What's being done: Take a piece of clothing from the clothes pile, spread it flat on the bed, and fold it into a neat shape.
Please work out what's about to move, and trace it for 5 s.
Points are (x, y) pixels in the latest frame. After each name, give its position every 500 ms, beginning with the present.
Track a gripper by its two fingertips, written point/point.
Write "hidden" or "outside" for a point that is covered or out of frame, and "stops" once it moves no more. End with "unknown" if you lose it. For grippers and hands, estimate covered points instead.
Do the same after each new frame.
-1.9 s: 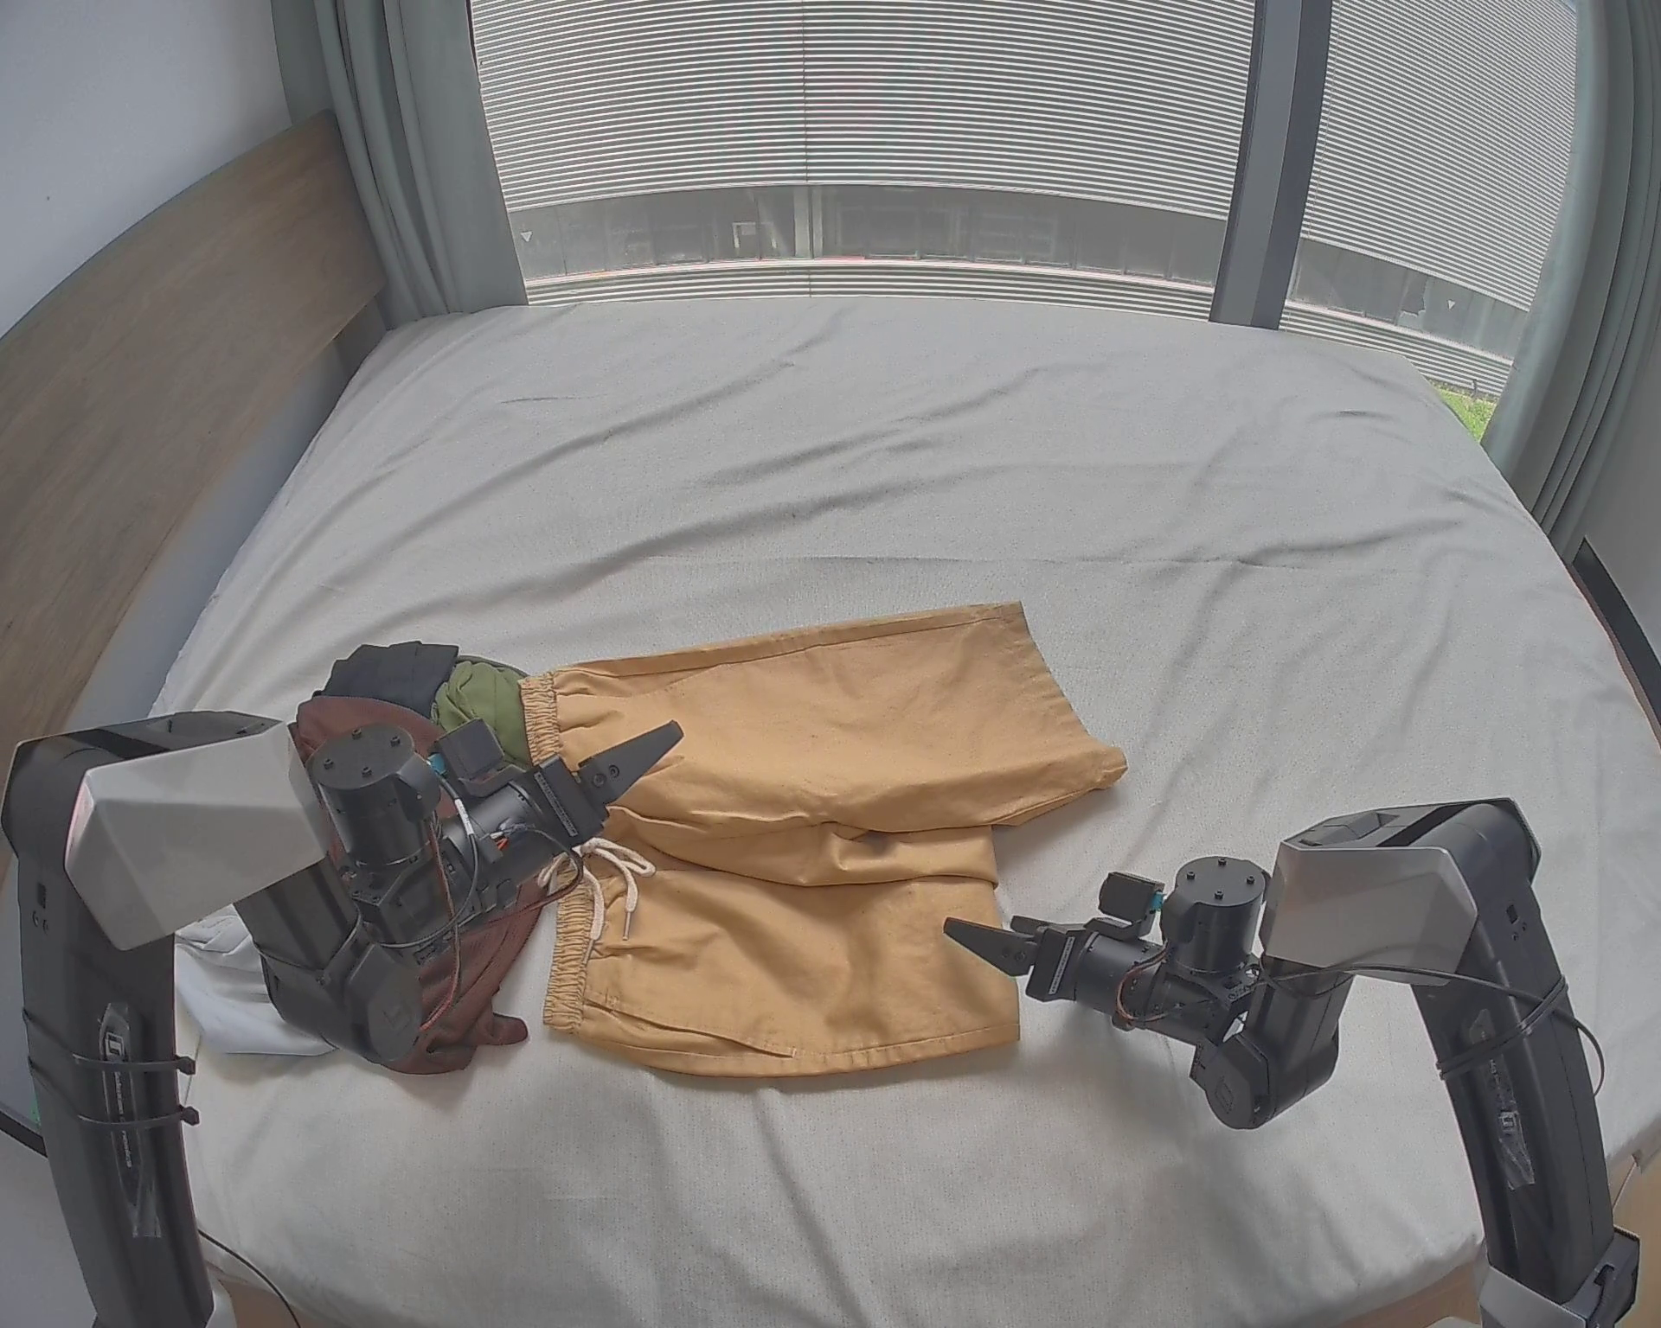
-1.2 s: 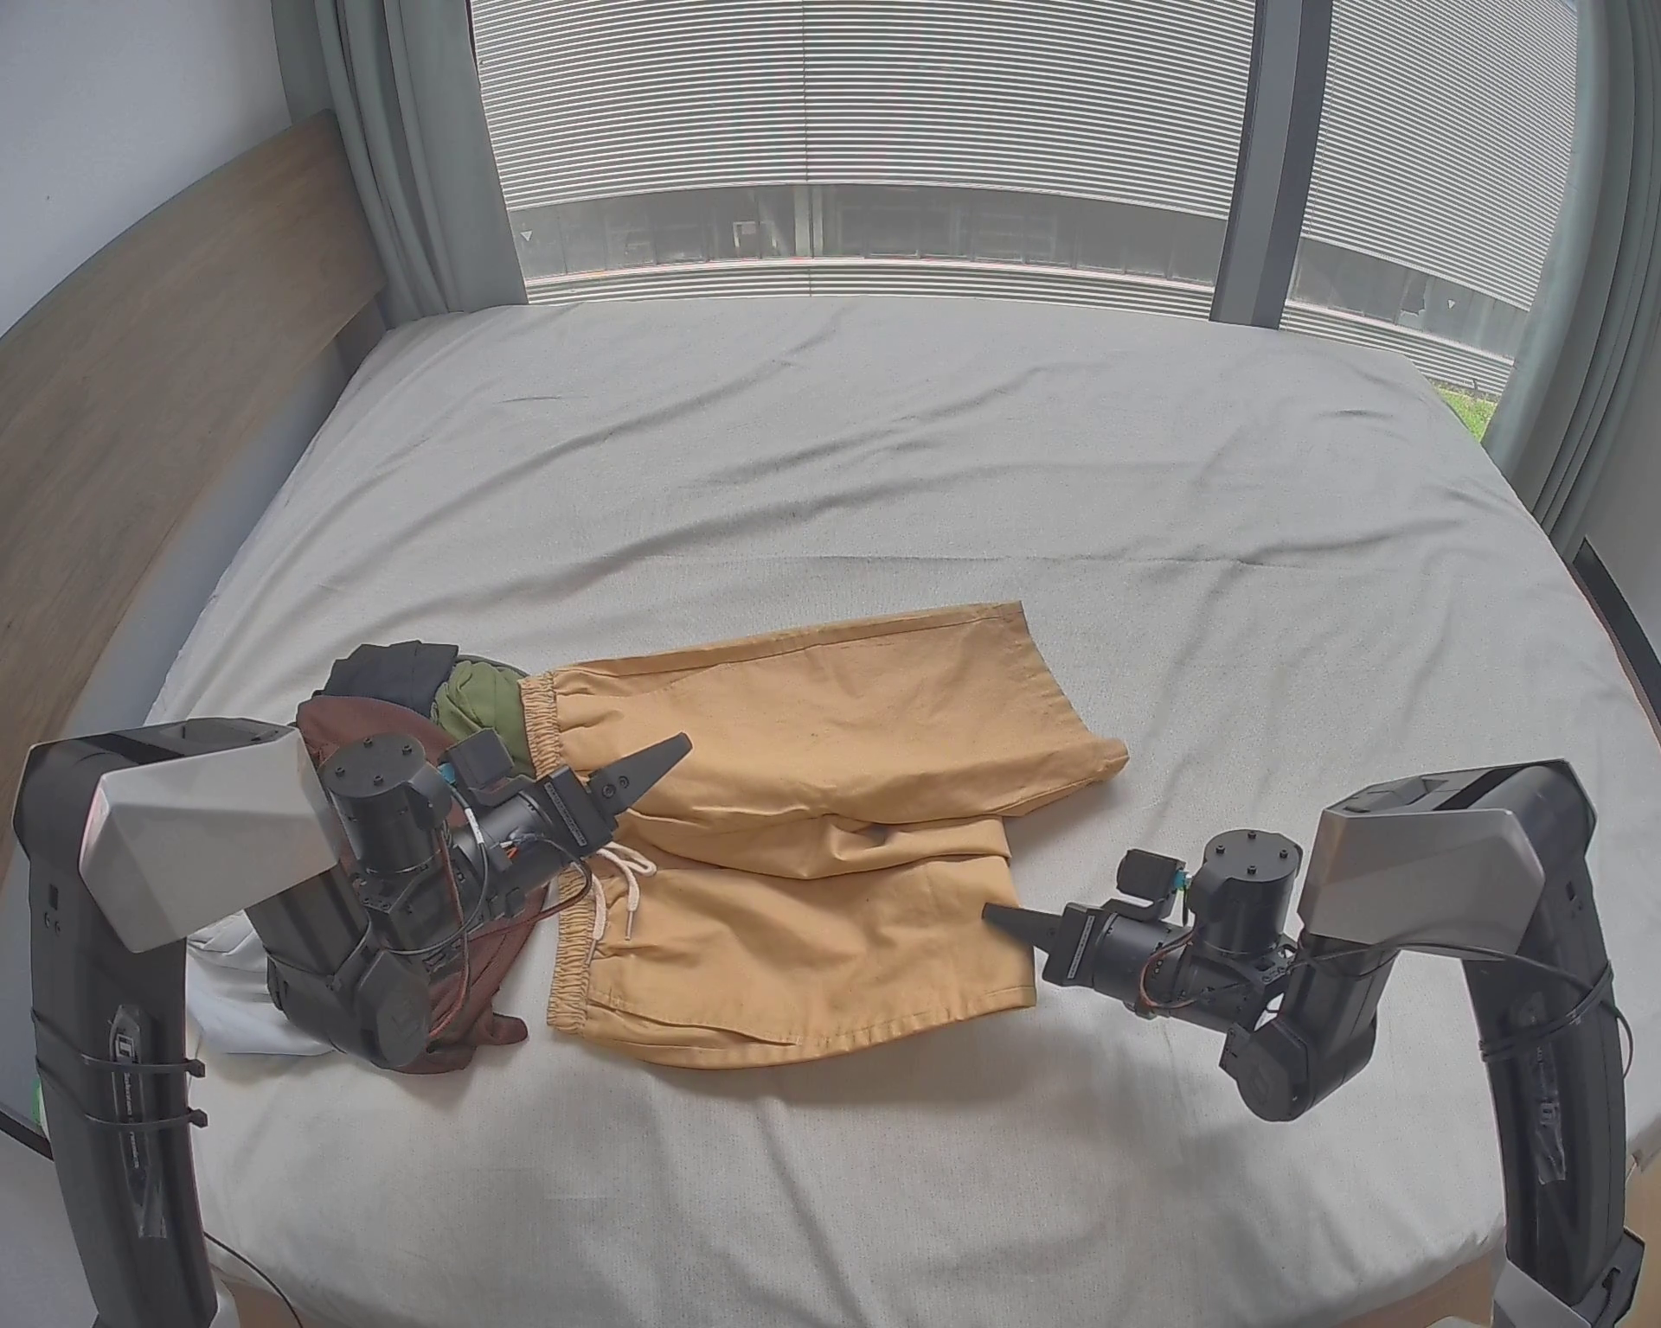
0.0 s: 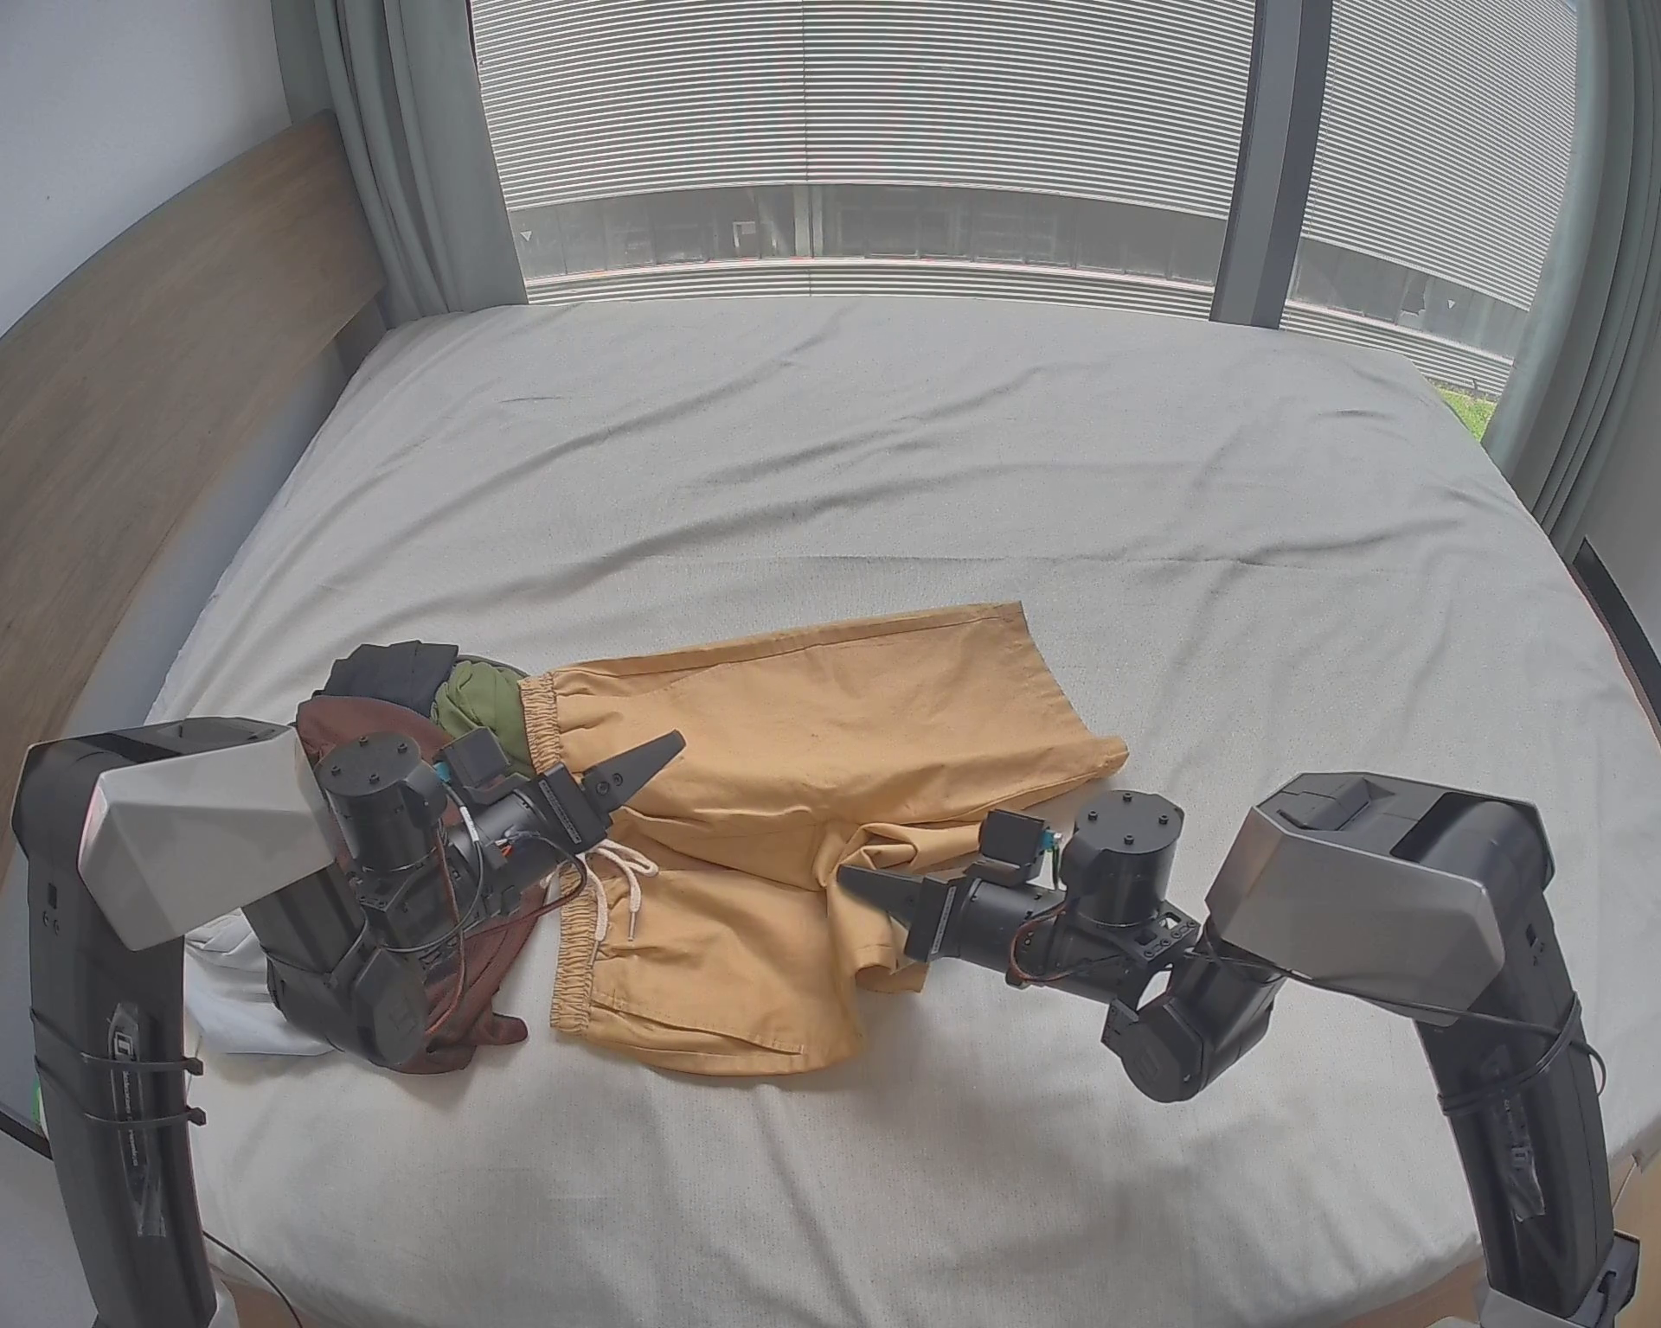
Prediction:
robot's right gripper: (845, 866)/(848, 865) (802, 904)/(806, 903) (766, 935)/(779, 932) (793, 900)/(859, 896) (939, 938)/(1009, 923) (953, 927)/(1023, 914) (860, 893)/(936, 883) (812, 876)/(884, 881) (824, 866)/(890, 874) (828, 856)/(890, 869) (861, 867)/(869, 868)

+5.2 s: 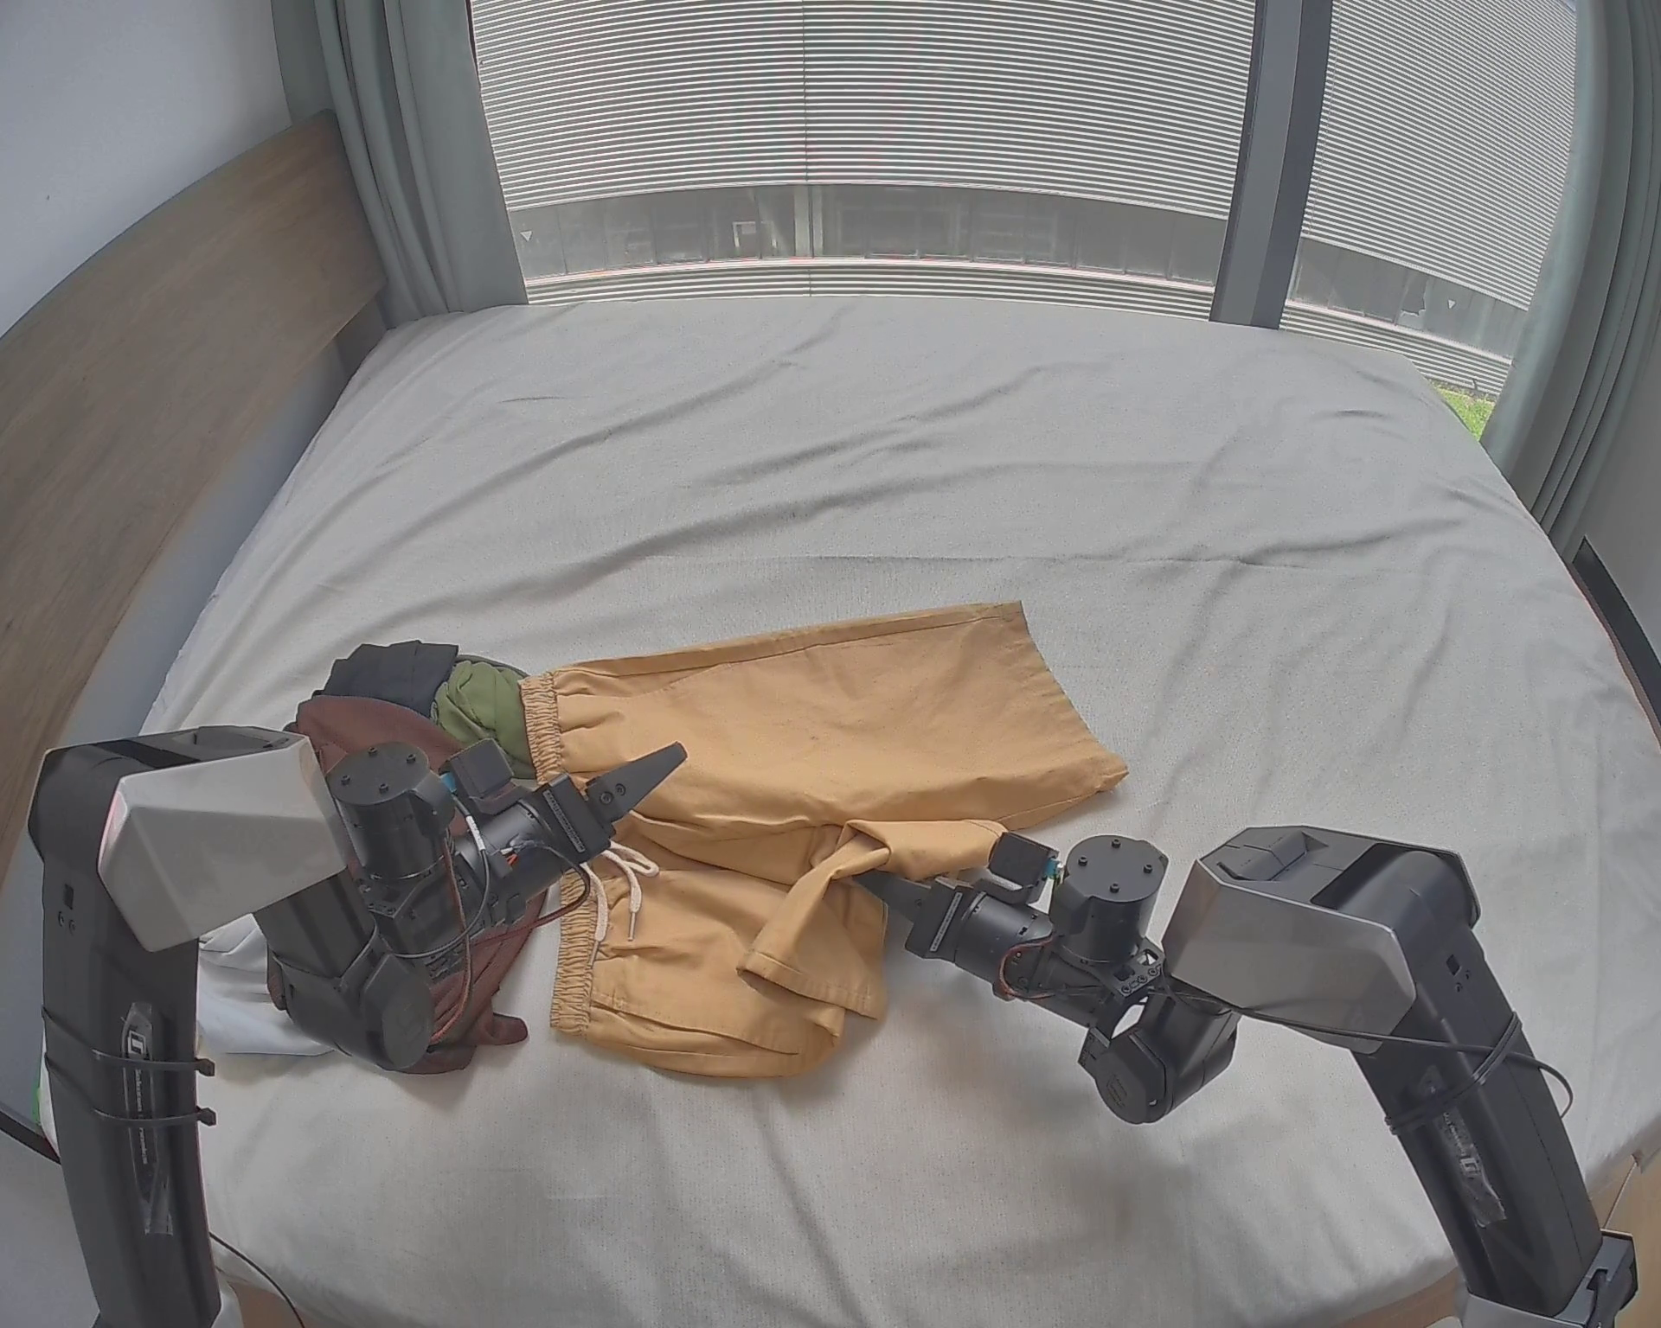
tan drawstring shorts: (789, 820) (792, 825) (797, 833) (798, 834) (800, 836) (802, 838) (822, 844) (835, 848) stops
robot's right gripper: (862, 866)/(866, 866) (892, 909)/(896, 909) (930, 944)/(934, 944) (887, 961)/(957, 956) (913, 970)/(917, 969) (961, 960)/(965, 959) (1076, 923)/(1079, 923) (1144, 927)/(1147, 928) (1157, 968)/(1160, 969) (1166, 987)/(1169, 988) (1148, 953)/(1176, 961)

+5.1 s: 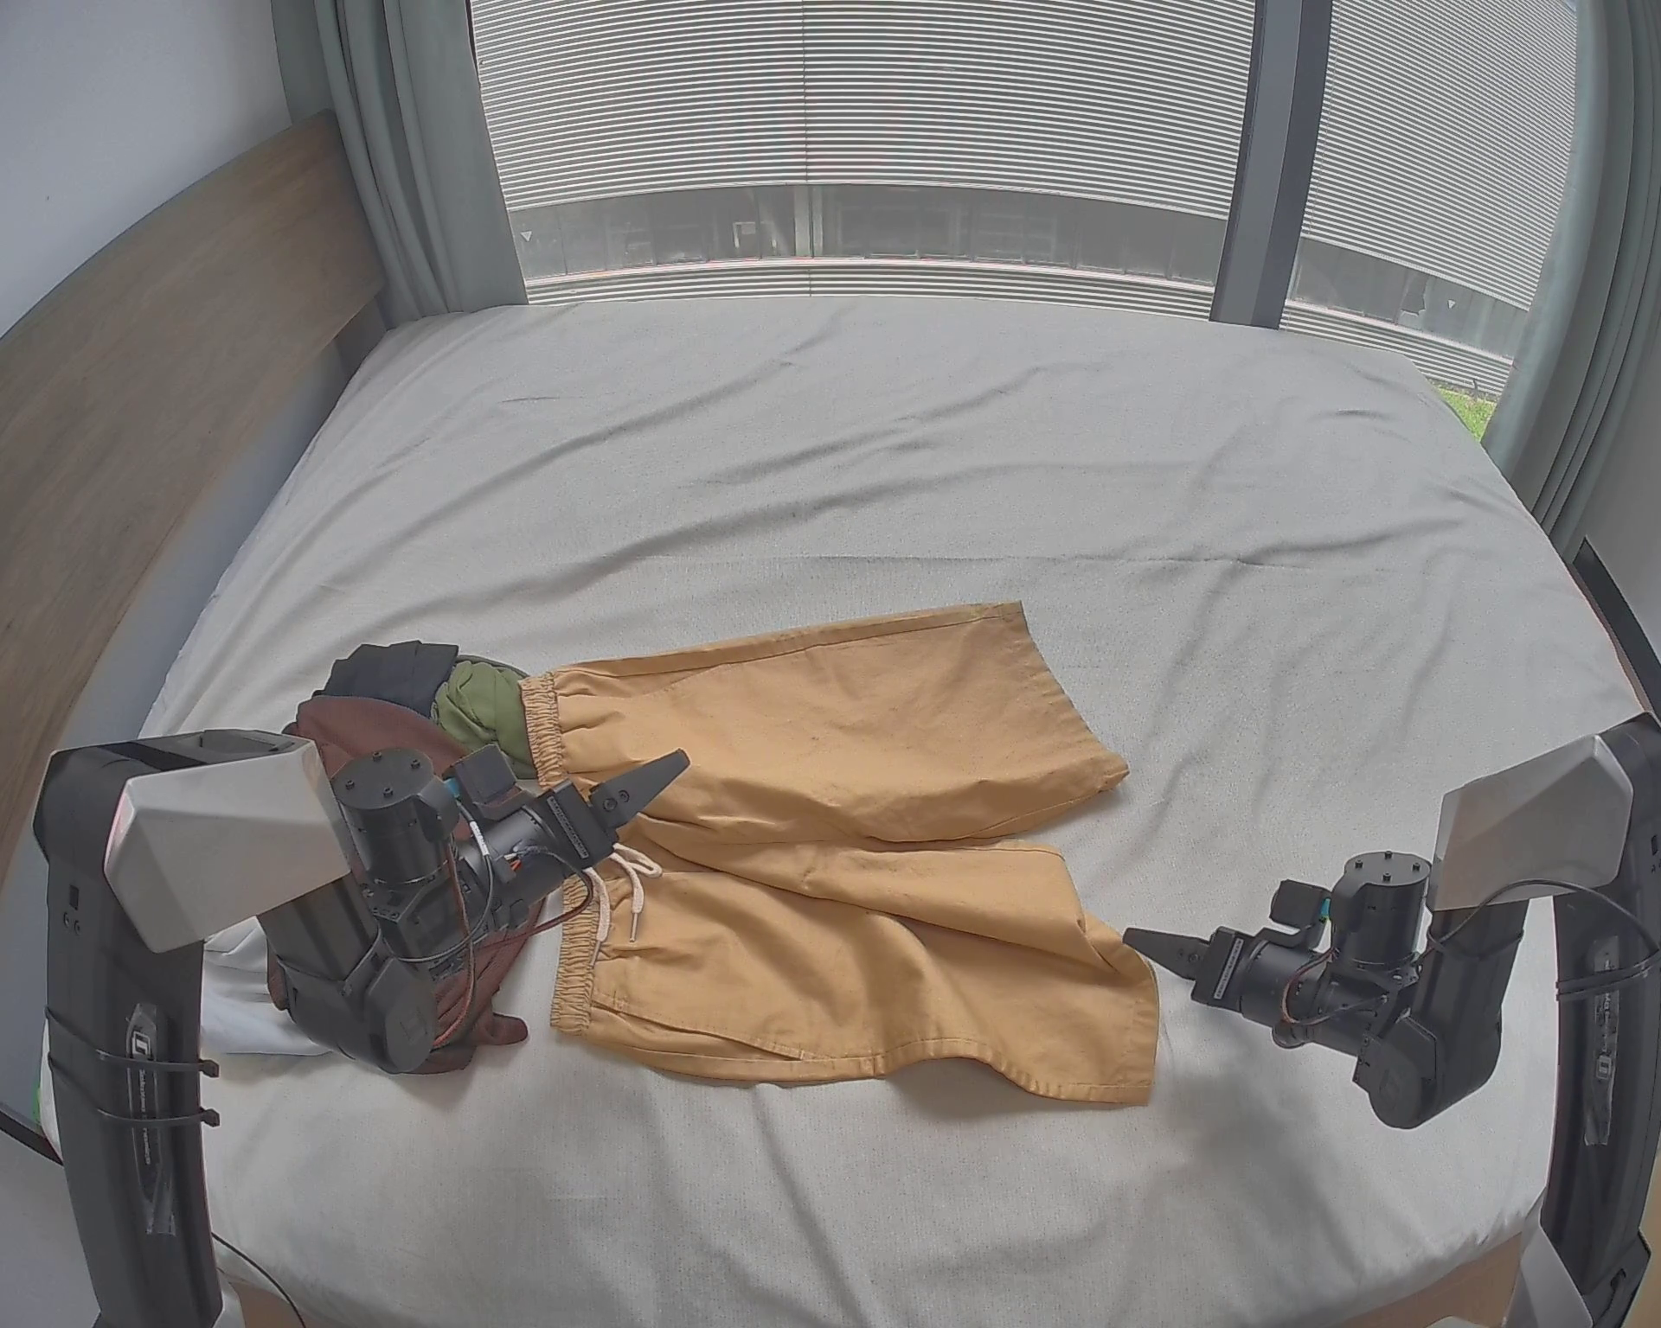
robot's right gripper: (1132, 931)/(1185, 946) (1081, 891)/(1143, 916) (1102, 922)/(1115, 928) (1107, 927)/(1110, 929) (1150, 883)/(1152, 885) (1113, 902)/(1135, 914) (1084, 932)/(1120, 947) (1107, 932)/(1110, 933) (1151, 893)/(1154, 894) (1160, 898)/(1163, 900) (1150, 890)/(1172, 904)

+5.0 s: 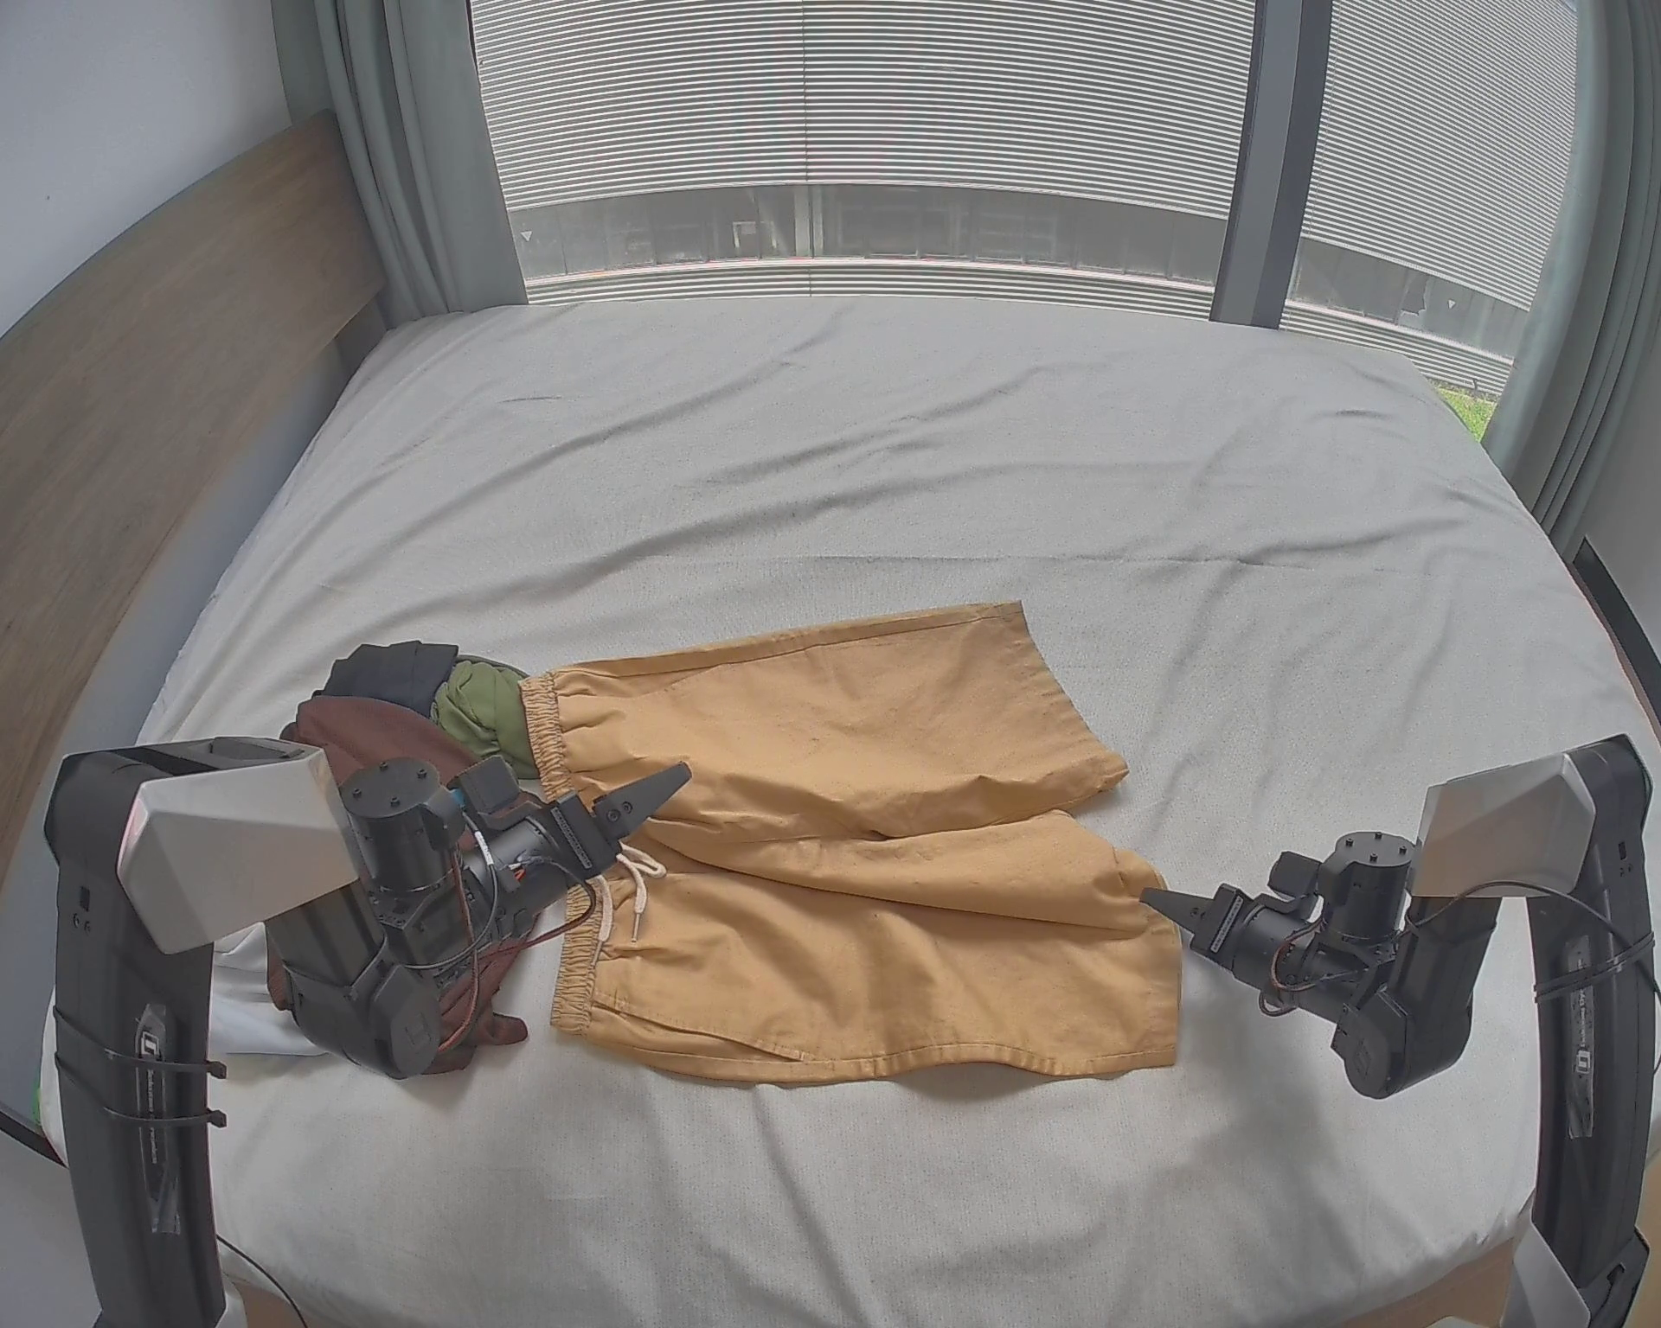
robot's left gripper: (620, 802)/(682, 771) (620, 804)/(682, 772) (622, 810)/(684, 778) (624, 815)/(687, 784) (621, 820)/(684, 790) (584, 822)/(648, 793) (508, 907)/(579, 891) (527, 974)/(595, 951) (549, 1002)/(619, 980) (563, 1004)/(634, 983) (594, 996)/(600, 994)
robot's right gripper: (1150, 890)/(1172, 904) (1117, 810)/(1160, 851) (1105, 830)/(1144, 866) (1125, 839)/(1127, 841) (1156, 823)/(1158, 826) (1160, 808)/(1178, 827) (1199, 781)/(1248, 820) (1210, 768)/(1259, 807) (1210, 765)/(1259, 804) (1212, 762)/(1260, 801) (1203, 810)/(1255, 842)

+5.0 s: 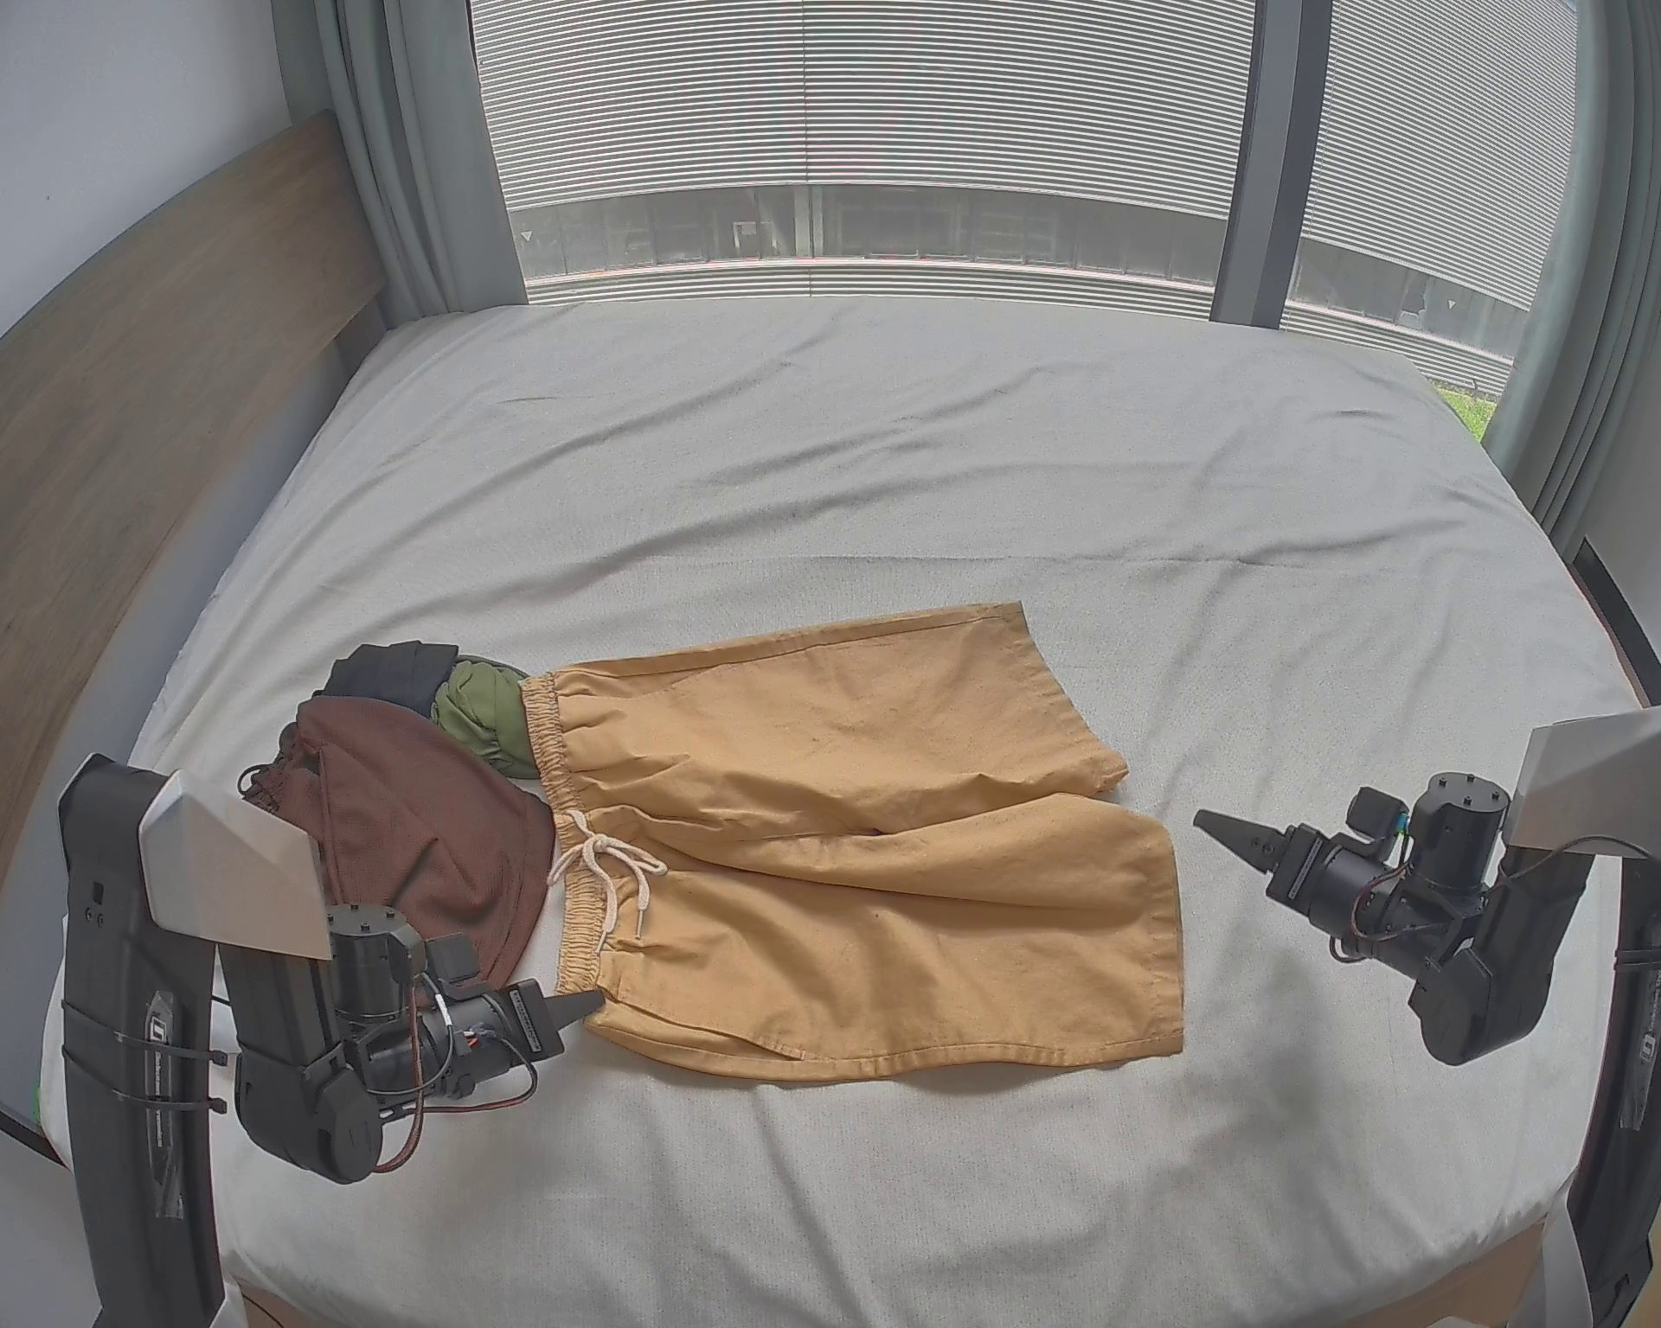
tan drawstring shorts: (851, 848) (851, 848) (851, 848) (851, 848) (851, 848) (851, 848) (853, 864) (862, 911) (867, 934) stops
robot's left gripper: (594, 996)/(600, 994) (594, 996)/(600, 995) (594, 998)/(600, 996) (594, 998)/(600, 997) (594, 998)/(600, 997) (594, 998)/(600, 997) (584, 1029)/(590, 1028) (568, 1092)/(574, 1091) (568, 1134)/(575, 1134) (567, 1153)/(573, 1154) (572, 1141)/(578, 1141)
robot's right gripper: (1203, 810)/(1255, 842) (1162, 941)/(1224, 956) (1135, 997)/(1198, 1011) (1111, 1017)/(1171, 1036) (1111, 1014)/(1168, 1036) (1139, 1020)/(1143, 1022) (1155, 1041)/(1159, 1043) (1189, 1087)/(1193, 1088) (1202, 1116)/(1207, 1116) (1206, 1118)/(1210, 1118) (1207, 1099)/(1210, 1099)

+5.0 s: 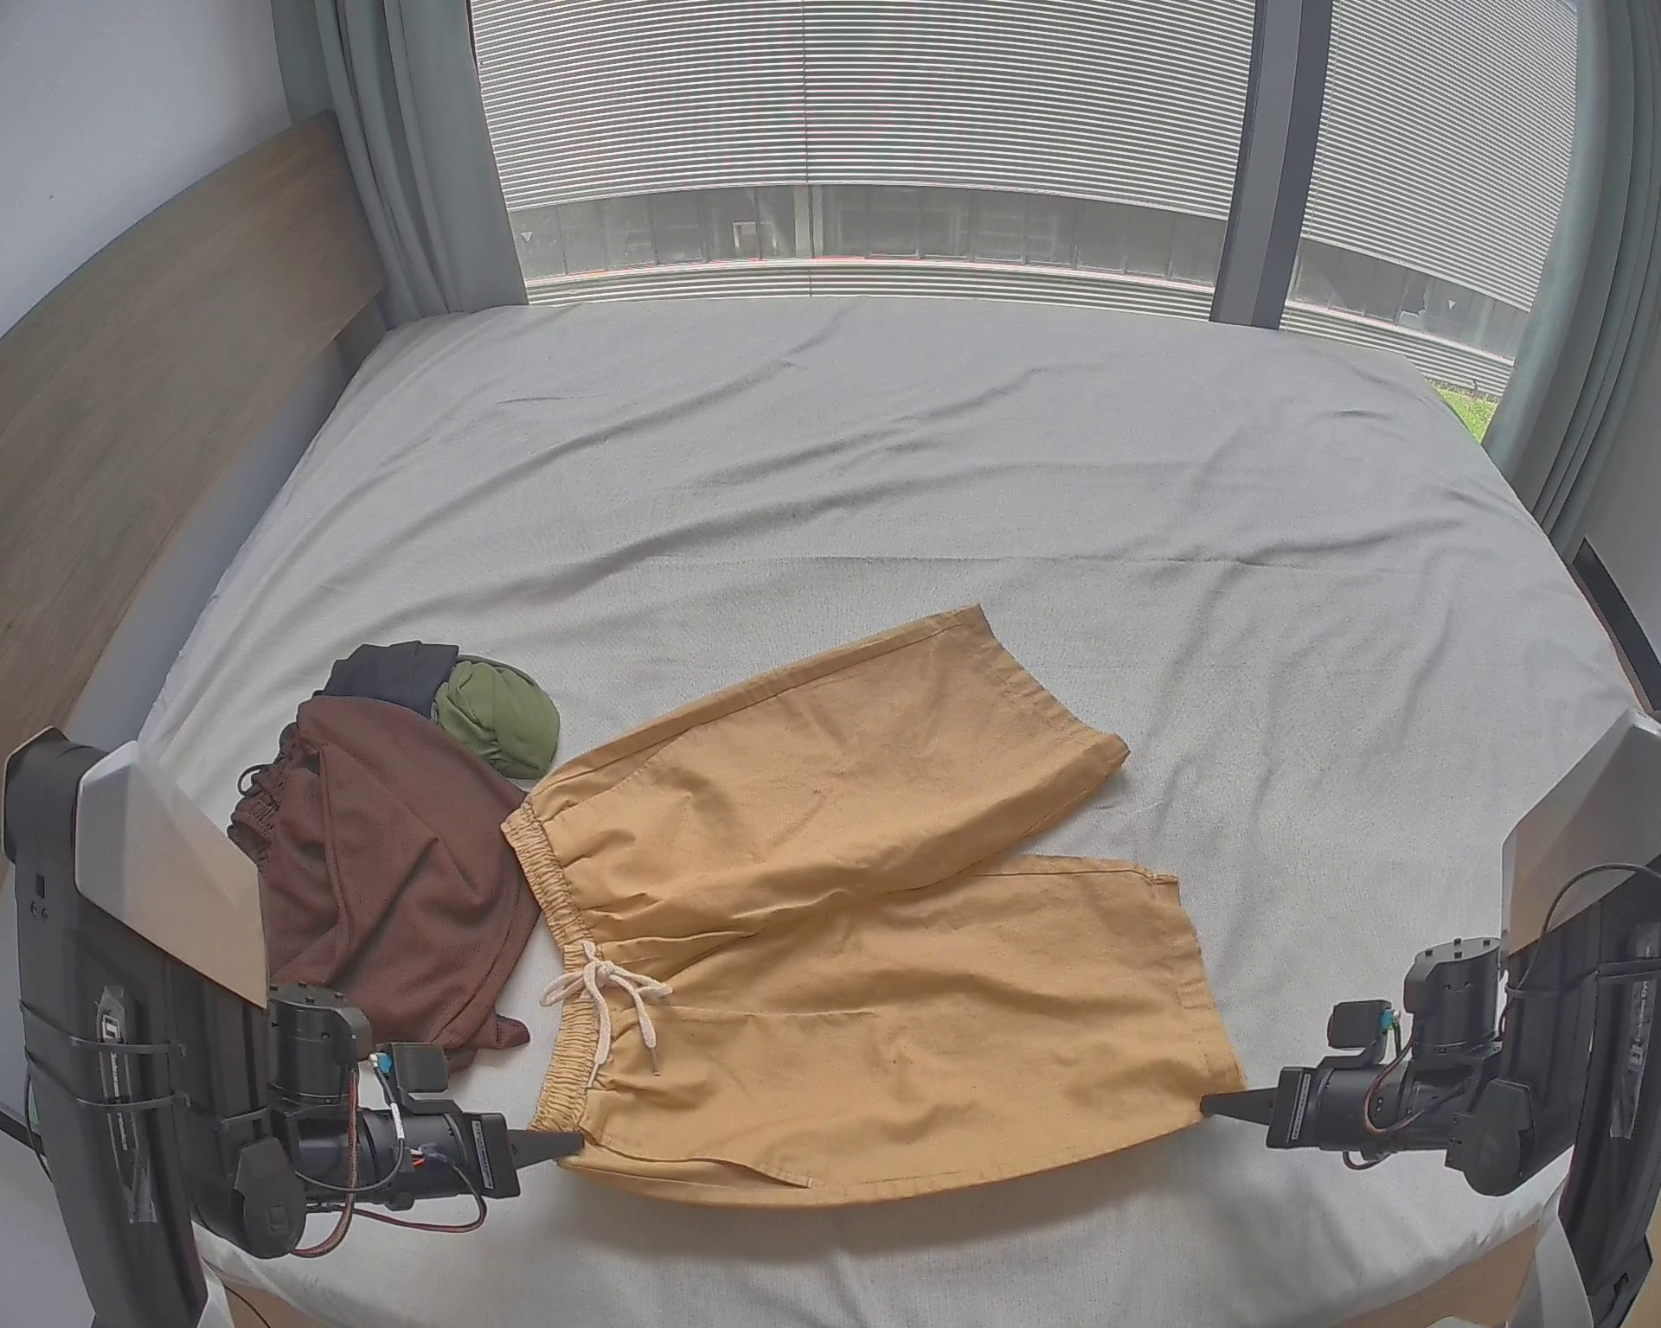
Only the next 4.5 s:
tan drawstring shorts: (867, 936) (866, 890) (864, 844) (873, 816) (864, 804) (855, 787) (850, 767) (842, 755) (835, 766) (830, 771)
robot's left gripper: (572, 1141)/(578, 1141) (586, 1014)/(591, 1013) (575, 960)/(580, 958) (559, 902)/(564, 898) (553, 883)/(558, 879) (538, 847)/(543, 842) (525, 813)/(530, 808) stops
robot's right gripper: (1207, 1099)/(1210, 1099) (1211, 921)/(1214, 922) (1203, 819)/(1206, 820) (1179, 698)/(1183, 700) (1138, 635)/(1141, 636) (1097, 576)/(1101, 578) (1064, 535)/(1067, 537) (1033, 502)/(1037, 504) (1049, 525)/(1053, 527) (1038, 534)/(1042, 536)

